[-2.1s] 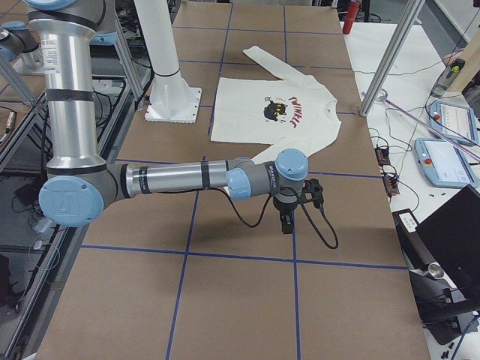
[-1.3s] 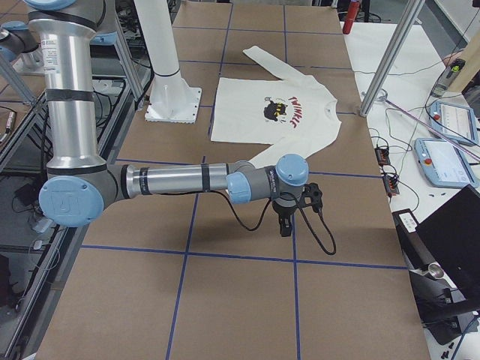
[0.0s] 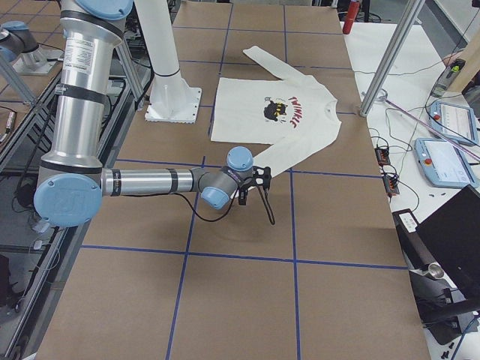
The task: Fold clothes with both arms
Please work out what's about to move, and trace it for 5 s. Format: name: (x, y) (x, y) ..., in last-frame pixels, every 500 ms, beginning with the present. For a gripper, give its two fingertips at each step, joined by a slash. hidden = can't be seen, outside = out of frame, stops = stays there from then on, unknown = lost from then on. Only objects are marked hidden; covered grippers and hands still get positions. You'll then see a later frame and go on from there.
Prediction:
robot's left gripper: outside outside outside outside outside outside outside outside outside outside/(274, 0) (273, 13)/(272, 18)
robot's right gripper: (246, 180)/(244, 200) (238, 183)/(234, 201) (234, 188)/(230, 203) (232, 193)/(230, 201) (231, 195)/(230, 199) (231, 189)/(231, 189) (249, 144)/(249, 144) (279, 85)/(279, 85) (284, 69)/(284, 69) (277, 62)/(275, 67) (281, 58)/(276, 72)

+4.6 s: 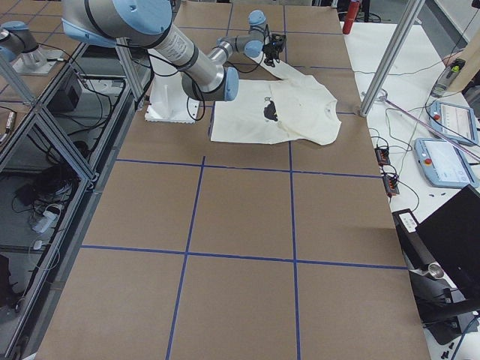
robot's left gripper: outside/(274, 1) (272, 16)/(271, 20) (264, 33)/(263, 39) (259, 40)/(258, 45) (257, 43)/(256, 48) (255, 46)/(254, 49) (255, 47)/(254, 49) (254, 48)/(254, 48) (252, 46)/(252, 46) (269, 43)/(269, 43) (300, 62)/(300, 62)
robot's right gripper: (277, 60)/(274, 67) (282, 59)/(277, 74) (289, 76)/(283, 93) (288, 83)/(282, 101) (287, 83)/(281, 100) (287, 84)/(281, 101) (287, 84)/(281, 102) (287, 84)/(281, 102) (287, 85)/(280, 102) (291, 93)/(284, 112) (291, 107)/(284, 127)

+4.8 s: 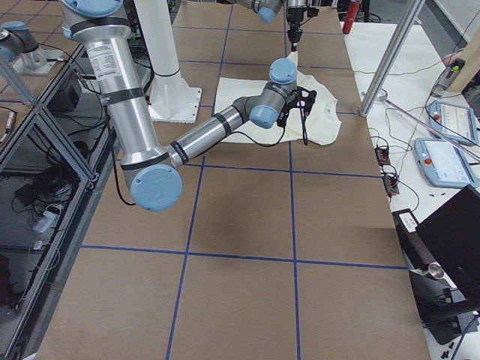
robot's left gripper: (293, 53)/(293, 53) (304, 90)/(304, 90) (302, 111)/(302, 111) (299, 113)/(301, 113) (289, 98)/(292, 97) (283, 78)/(285, 78) (279, 71)/(281, 71) stops
robot's right gripper: (292, 104)/(284, 124) (291, 110)/(283, 130) (290, 111)/(282, 131) (289, 111)/(281, 131) (286, 110)/(279, 129) (264, 109)/(256, 125) (237, 112)/(228, 126) (227, 121)/(216, 133) (219, 128)/(210, 138) (218, 132)/(211, 139) (218, 135)/(212, 140)

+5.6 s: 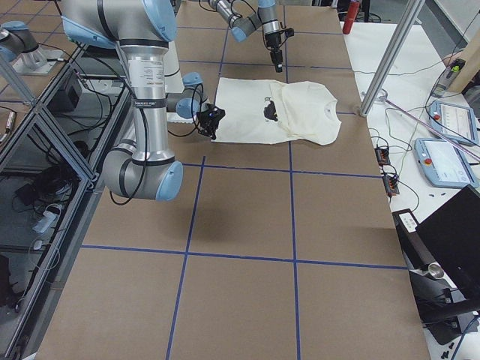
robot's left gripper: (278, 73)/(281, 73) (276, 72)/(279, 73) (262, 70)/(265, 72) (256, 70)/(259, 73) (256, 70)/(259, 73) (256, 70)/(259, 73) (256, 70)/(259, 73) (256, 70)/(259, 73) (245, 69)/(248, 72) (231, 73)/(234, 77) (224, 77)/(227, 80)

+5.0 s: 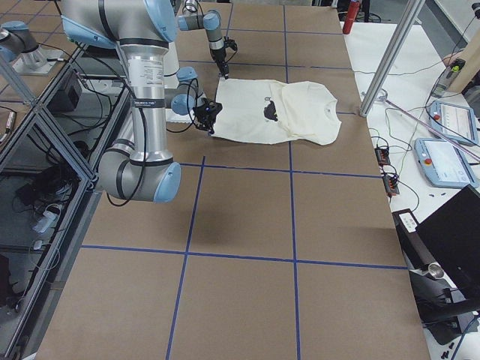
white long-sleeve shirt: (275, 111) (275, 111) (275, 111) (275, 111) (272, 110) (267, 108) (263, 107) (273, 108) (282, 110) (286, 111) (287, 111)
robot's left gripper: (224, 77)/(227, 80) (220, 78)/(223, 81) (220, 78)/(222, 81) (221, 80)/(221, 81) (220, 79)/(220, 79) (211, 70)/(211, 70) (208, 63)/(208, 64) (236, 58)/(236, 58) (270, 61)/(270, 61) (290, 69)/(290, 69) (295, 74)/(295, 74)
robot's right gripper: (213, 134)/(213, 134) (213, 133)/(213, 133) (213, 134)/(213, 134) (213, 134)/(213, 134) (213, 133)/(213, 133) (204, 128)/(204, 128) (203, 118)/(203, 118) (235, 115)/(235, 115) (277, 120)/(277, 120) (300, 127)/(300, 127) (308, 134)/(308, 134)

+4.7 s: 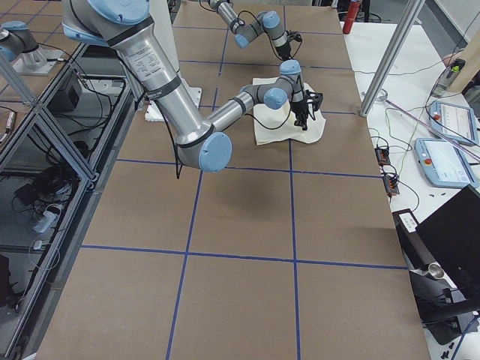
robot's left gripper: (294, 72)/(294, 72) (295, 75)/(295, 75) (296, 76)/(296, 76) (297, 72)/(298, 73) (294, 67)/(295, 68) (292, 64)/(294, 64) stops
robot's right gripper: (305, 130)/(305, 130) (308, 135)/(308, 135) (309, 135)/(308, 136) (307, 125)/(303, 137) (285, 122)/(276, 137) (270, 126)/(259, 140) (266, 130)/(254, 143) (265, 135)/(254, 145) (264, 138)/(256, 145) (261, 139)/(260, 140) (252, 130)/(251, 130)

